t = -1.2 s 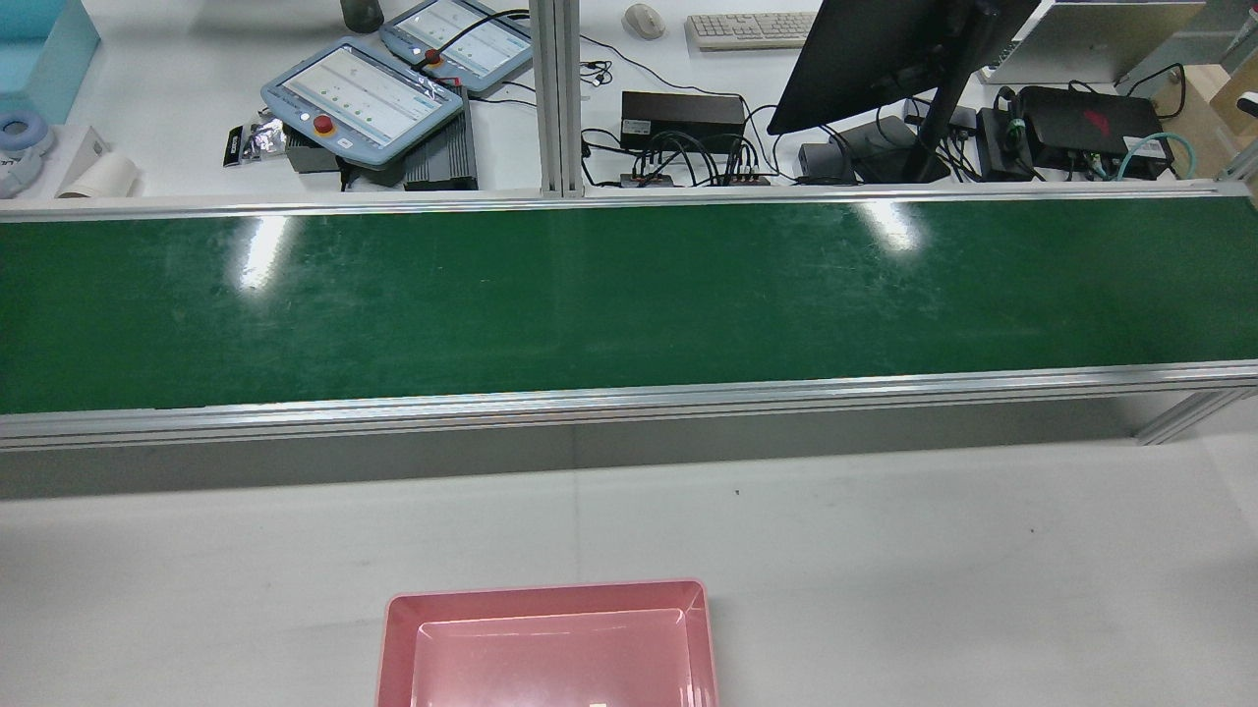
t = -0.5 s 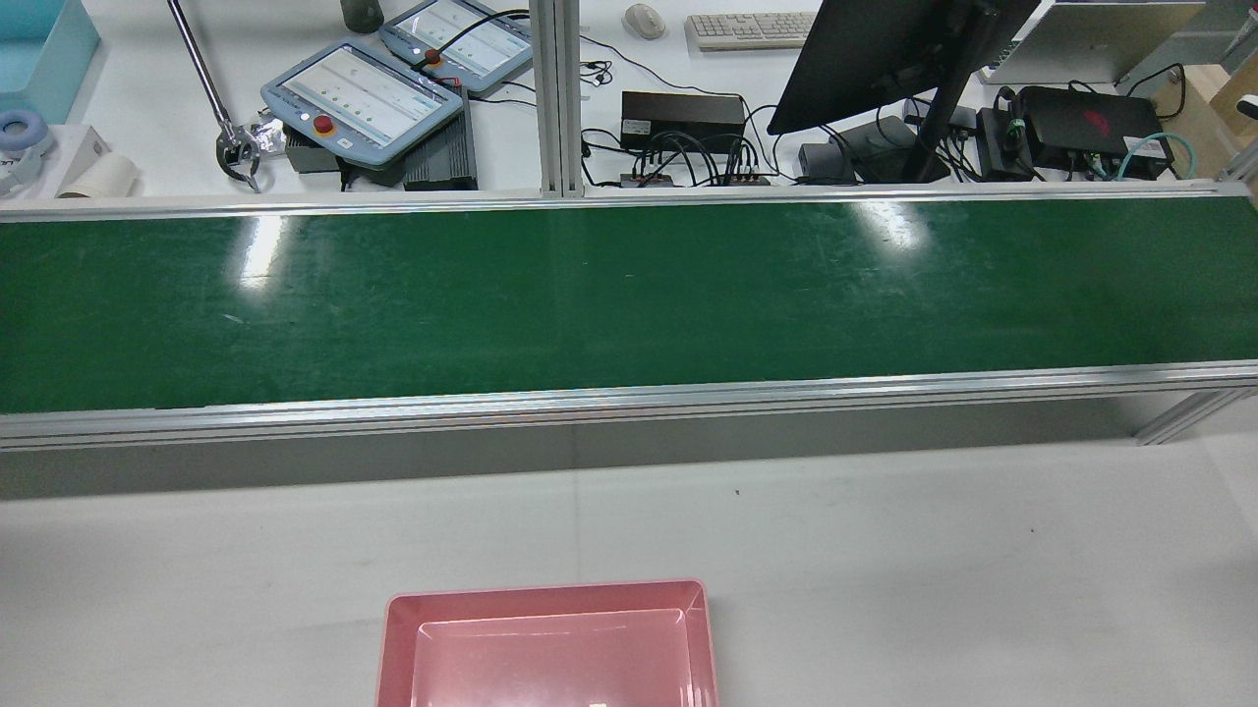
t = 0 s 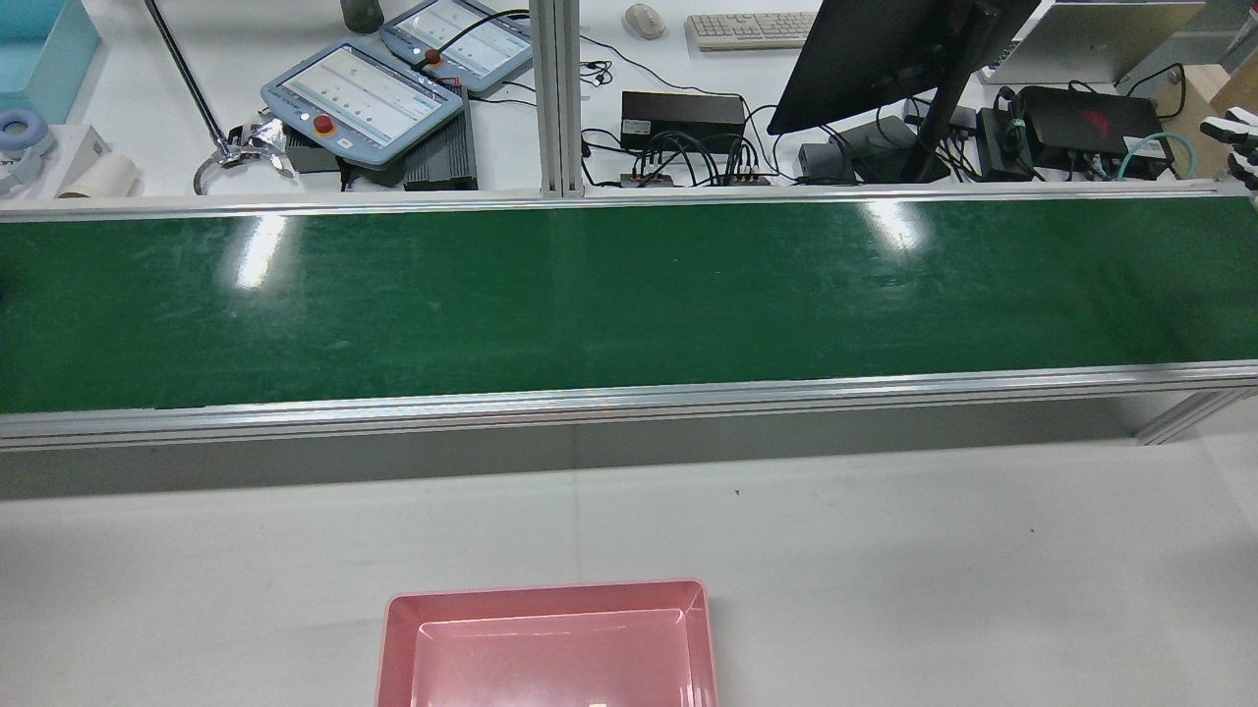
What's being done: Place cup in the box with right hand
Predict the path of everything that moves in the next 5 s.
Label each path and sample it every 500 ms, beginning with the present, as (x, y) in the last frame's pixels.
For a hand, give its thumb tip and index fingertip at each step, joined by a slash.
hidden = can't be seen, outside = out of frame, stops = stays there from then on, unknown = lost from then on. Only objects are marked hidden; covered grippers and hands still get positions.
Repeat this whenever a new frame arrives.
blue plastic cup: hidden hidden (151, 256) (263, 253) (377, 250) (488, 247) (601, 243) (706, 240) (810, 239) (909, 237) (998, 234)
black and white robot hand: (1254, 200)/(1201, 124) (1207, 172)/(1172, 87) (1171, 158)/(1147, 70) (1155, 166)/(1128, 82) (1145, 171)/(1118, 91) (1140, 171)/(1114, 96) (1134, 188)/(1102, 108) (1103, 217)/(1070, 132) (1068, 245)/(1033, 158) (1039, 260)/(1003, 177) (1017, 264)/(988, 189)

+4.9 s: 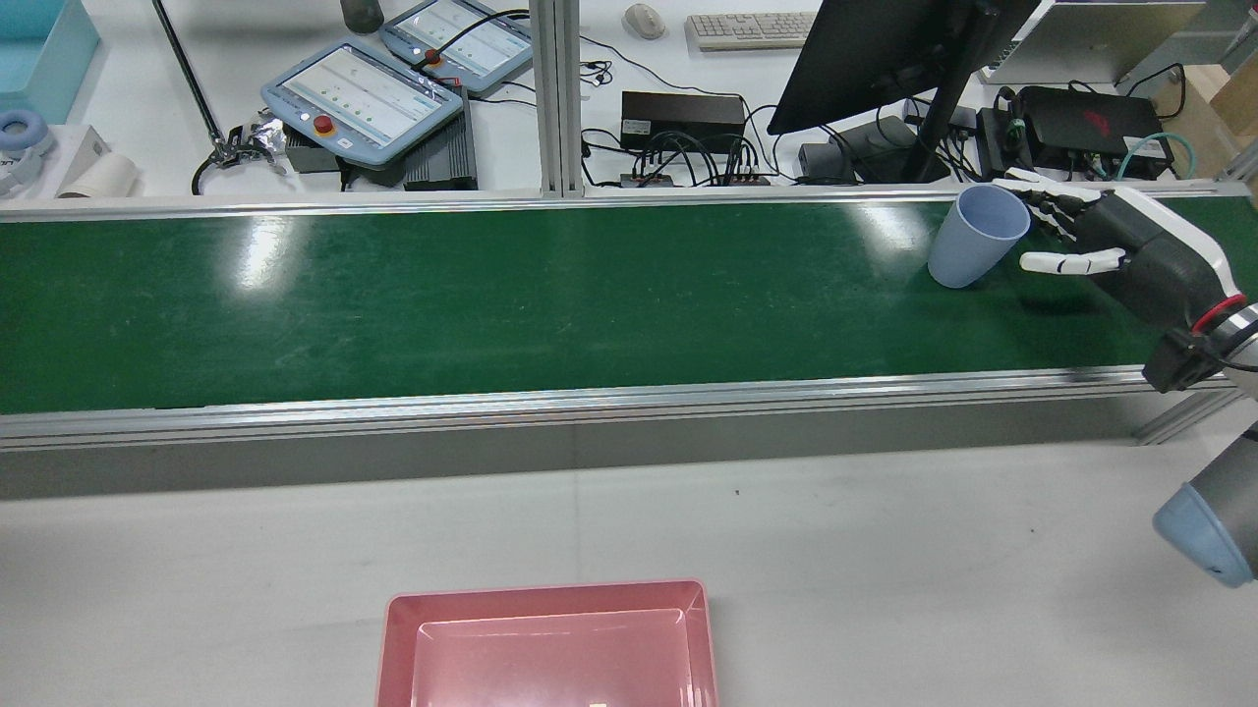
blue plastic cup: (977, 236) (1051, 229) (1074, 190) (1048, 185) (854, 303) (706, 444) (649, 537) (645, 624) stops
black and white robot hand: (1020, 261)/(989, 185) (1010, 266)/(988, 195) (1027, 218)/(1000, 153) (998, 211)/(967, 149) (810, 351)/(769, 284) (669, 503)/(619, 431) (612, 603)/(551, 498) (641, 660)/(544, 512) (638, 649)/(549, 501) (828, 479)/(759, 344) (1042, 291)/(993, 172)

